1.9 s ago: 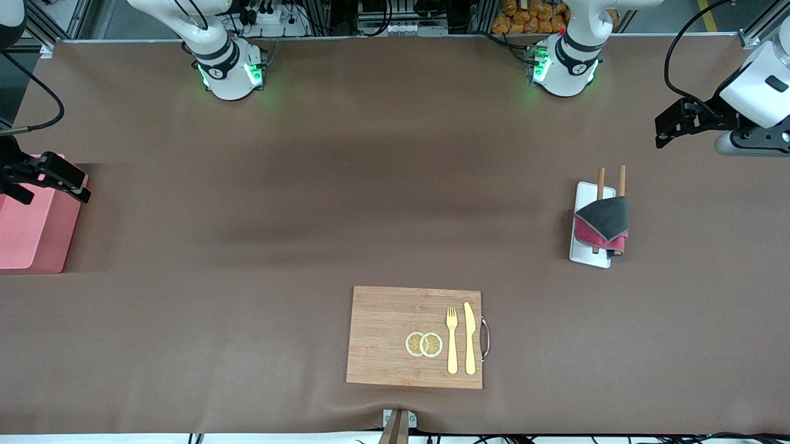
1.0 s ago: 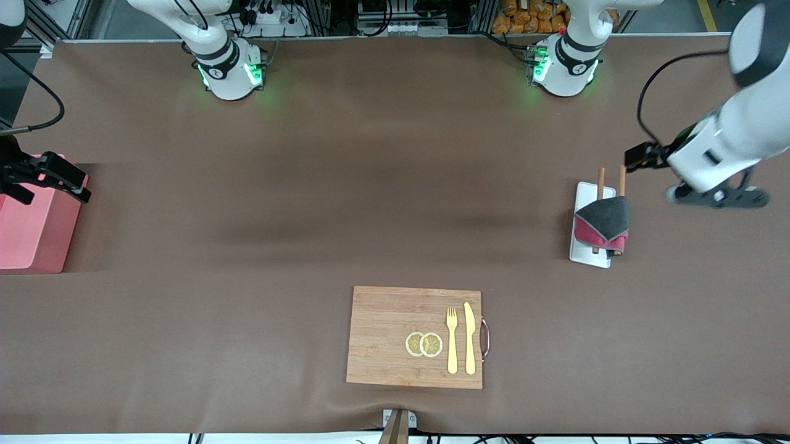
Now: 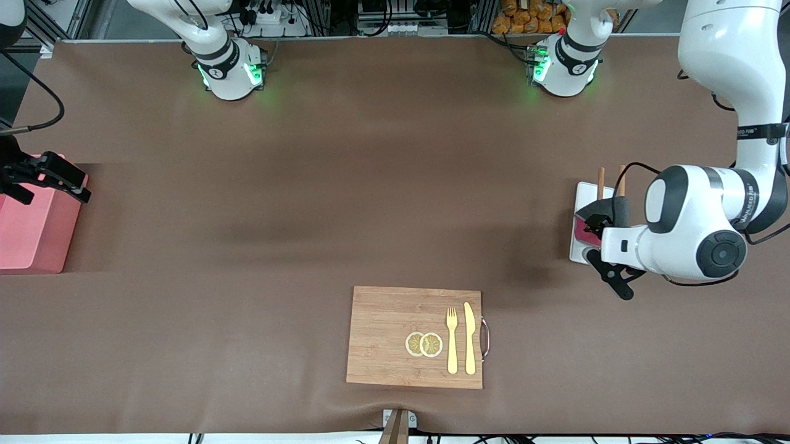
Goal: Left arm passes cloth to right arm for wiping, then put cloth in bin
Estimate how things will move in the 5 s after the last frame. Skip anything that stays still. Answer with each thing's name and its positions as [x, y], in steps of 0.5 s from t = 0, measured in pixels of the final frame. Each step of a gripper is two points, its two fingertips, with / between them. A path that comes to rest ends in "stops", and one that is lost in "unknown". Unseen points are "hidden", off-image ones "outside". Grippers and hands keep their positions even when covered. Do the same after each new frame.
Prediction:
pink and grey cloth: [602, 224] [602, 224] [602, 224] [602, 224] [602, 223] [602, 223] [602, 223] [601, 222] [600, 228] [562, 228] [476, 225]
robot's left gripper: [588, 229]/[612, 257] [591, 231]/[615, 258] [589, 229]/[612, 255] [587, 226]/[607, 250] [587, 227]/[602, 245] [588, 226]/[603, 244] [591, 224]/[605, 240] [598, 228]/[598, 229] [611, 232]/[611, 232] [579, 224]/[580, 225] [474, 221]/[475, 222]
robot's right gripper: [32, 200]/[85, 199] [33, 200]/[85, 199] [33, 199]/[85, 198] [33, 200]/[86, 198] [34, 200]/[87, 198] [37, 199]/[89, 197] [41, 195]/[93, 194] [45, 191]/[95, 191] [48, 186]/[98, 188] [104, 152]/[139, 163] [189, 127]/[211, 158]

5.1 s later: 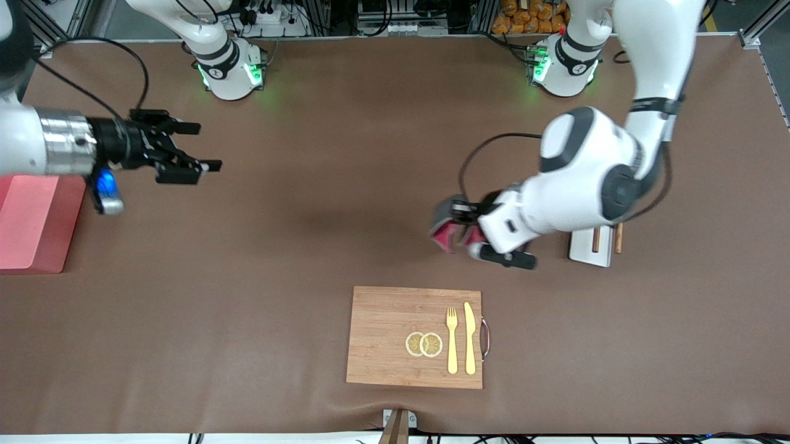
pink and grey cloth: [457, 226] [378, 210] [335, 194] [339, 194] [345, 196] [328, 208] [313, 237] [262, 255] [167, 258] [136, 259] [191, 259]
robot's left gripper: [451, 219]/[452, 219] [369, 199]/[371, 199] [322, 174]/[323, 175] [321, 178]/[322, 178] [321, 178]/[322, 179] [325, 190]/[347, 193] [383, 228]/[416, 224] [467, 236]/[502, 225] [550, 247]/[586, 231] [631, 231]/[673, 219] [662, 194]/[710, 186]
robot's right gripper: [203, 130]/[222, 165] [255, 158]/[272, 197] [296, 171]/[312, 209] [322, 176]/[331, 196] [326, 187]/[327, 188] [308, 203]/[308, 204] [301, 228]/[301, 229] [239, 252]/[240, 252] [133, 260]/[134, 260] [98, 261]/[99, 261] [196, 261]/[196, 261]

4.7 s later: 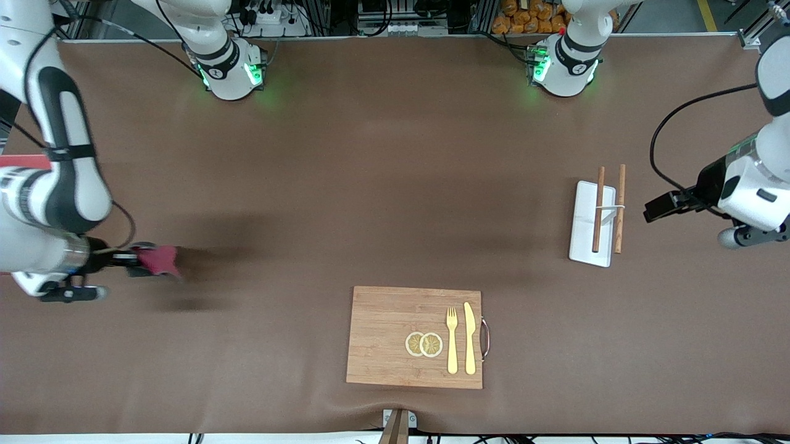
pink and grey cloth: [154, 260] [223, 258] [243, 255] [92, 247] [19, 229] [4, 217] [15, 234] [15, 238] stops
robot's left gripper: [649, 217]/[693, 207] [683, 173]/[737, 168] [675, 143]/[732, 146] [679, 138]/[736, 141] [684, 138]/[738, 140] [669, 138]/[722, 139] [676, 138]/[730, 141] [673, 148]/[726, 150] [657, 157]/[710, 160] stops
robot's right gripper: [137, 261]/[138, 261] [249, 257]/[250, 258] [224, 257]/[225, 257] [68, 253]/[69, 253] outside outside outside outside outside/[31, 227] [72, 234]/[116, 229] [60, 208]/[108, 207]

